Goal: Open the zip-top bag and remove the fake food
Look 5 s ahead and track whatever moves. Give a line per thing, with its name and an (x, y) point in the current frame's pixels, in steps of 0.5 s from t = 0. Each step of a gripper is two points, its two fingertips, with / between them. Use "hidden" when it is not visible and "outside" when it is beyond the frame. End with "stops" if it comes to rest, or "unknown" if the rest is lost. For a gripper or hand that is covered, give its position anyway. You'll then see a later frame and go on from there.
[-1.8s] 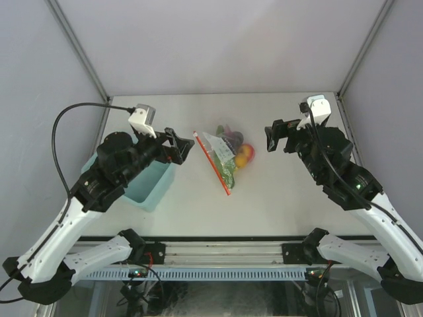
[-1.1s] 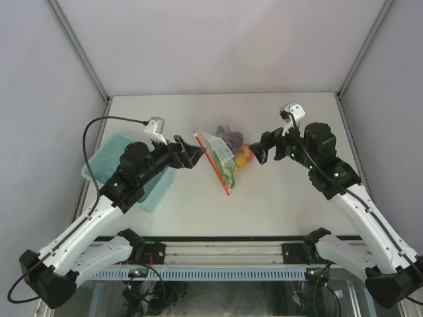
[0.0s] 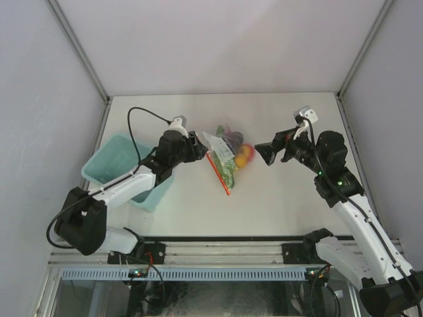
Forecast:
clear zip-top bag of fake food: (225, 155) (229, 147) (222, 137) (217, 121) (219, 113) (218, 116) (216, 119) (218, 123) (216, 126) stops
robot's left gripper: (198, 150)/(206, 149) (215, 140)/(215, 140) (221, 127)/(221, 127) (220, 93)/(220, 93) (221, 95)/(221, 95) (221, 98)/(221, 98) (223, 96)/(223, 96) (222, 103)/(222, 103) (223, 106)/(223, 106) stops
robot's right gripper: (256, 145)/(276, 134) (257, 147)/(276, 136) (255, 136)/(273, 124) (241, 96)/(254, 79) (239, 97)/(248, 83) (230, 105)/(237, 93) (225, 106)/(231, 94) (239, 109)/(246, 95) (237, 111)/(242, 96) (239, 102)/(241, 94) (239, 103)/(241, 96)

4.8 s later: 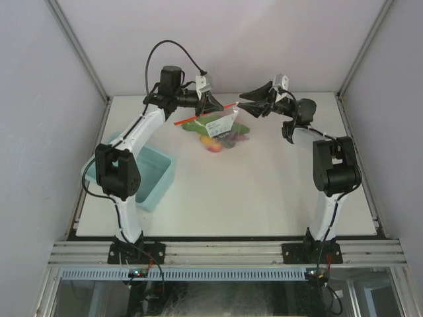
robot's left gripper: (224, 109)/(224, 109) (224, 109)/(224, 109) (224, 109)/(224, 109) (223, 106)/(223, 106) (225, 107)/(225, 107) (228, 112)/(228, 112) (228, 105)/(228, 109) (231, 105)/(231, 107) (231, 105)/(232, 108) (232, 110)/(233, 110) (232, 110)/(232, 110)
robot's right gripper: (239, 103)/(241, 95) (239, 102)/(240, 98) (237, 104)/(237, 103) (235, 105)/(235, 104) (235, 102)/(236, 101) (237, 102)/(237, 101) (238, 104)/(238, 103) (238, 104)/(238, 103) (237, 106)/(237, 105) stops

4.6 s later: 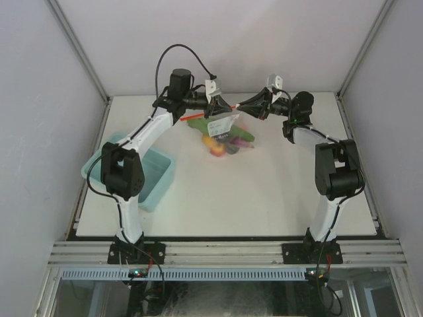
robot's right gripper: (237, 106)/(237, 105) (235, 107)/(235, 106) (232, 108)/(232, 106) (236, 111)/(239, 98) (242, 104)/(244, 96) (237, 104)/(238, 101) (237, 109)/(237, 107) stops

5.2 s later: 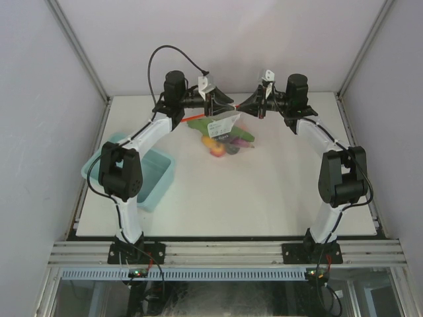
robot's left gripper: (234, 103)/(235, 108) (235, 103)/(236, 107) (235, 106)/(235, 109) (234, 108)/(234, 108) (232, 108)/(232, 108) (225, 111)/(225, 111) (219, 109)/(219, 109) (224, 112)/(224, 112) (225, 119)/(225, 119) stops
robot's right gripper: (236, 108)/(236, 108) (236, 108)/(236, 108) (236, 108)/(236, 108) (237, 108)/(237, 107) (238, 107)/(238, 107) (241, 106)/(241, 106) (245, 100)/(247, 96) (231, 117)/(237, 96) (233, 116)/(237, 102) (232, 118)/(235, 106) (232, 115)/(232, 114)

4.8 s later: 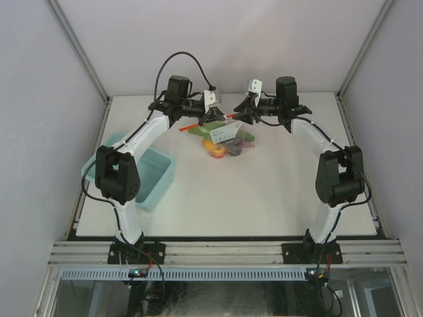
clear zip-top bag of fake food: (224, 134) (223, 132) (226, 129) (233, 125) (238, 122) (244, 120) (248, 118) (251, 117) (258, 115) (252, 120) (245, 124)
robot's left gripper: (225, 118)/(225, 118) (224, 115)/(224, 115) (223, 110)/(223, 110) (219, 107)/(219, 107) (218, 106)/(218, 106) (217, 105)/(217, 105) (217, 105)/(217, 105) (217, 106)/(217, 106) (214, 96)/(218, 103) (223, 94)/(225, 98) (227, 95)/(230, 101)
robot's right gripper: (232, 117)/(233, 111) (233, 114)/(233, 113) (240, 107)/(240, 107) (247, 102)/(247, 102) (258, 97)/(258, 97) (265, 96)/(265, 95) (270, 94)/(270, 94) (275, 93)/(275, 93) (274, 93)/(274, 93) (261, 97)/(261, 97) (254, 100)/(254, 100)

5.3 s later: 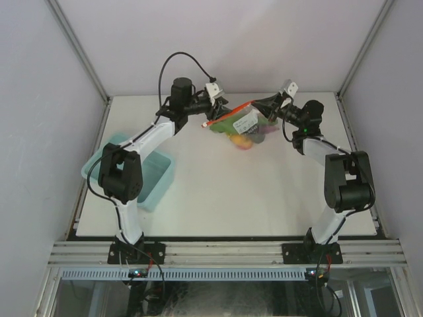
clear zip-top bag of fake food: (245, 124) (243, 124) (242, 124) (237, 119) (231, 111) (228, 108) (229, 109) (231, 110) (233, 111) (246, 112) (262, 114)
robot's left gripper: (229, 104)/(232, 111) (231, 108)/(233, 115) (232, 110)/(232, 110) (225, 102)/(225, 102) (216, 94)/(216, 94) (217, 88)/(217, 88) (225, 91)/(225, 91) (225, 91)/(225, 91) (225, 91)/(225, 91) (232, 92)/(232, 92) (263, 102)/(263, 102)
robot's right gripper: (253, 101)/(253, 101) (252, 101)/(253, 101) (252, 99)/(253, 98) (250, 94)/(260, 85) (250, 97)/(262, 87) (248, 85)/(259, 78) (247, 80)/(259, 80) (241, 90)/(254, 89) (248, 101)/(256, 100) (259, 103)/(259, 103) (277, 84)/(277, 84)

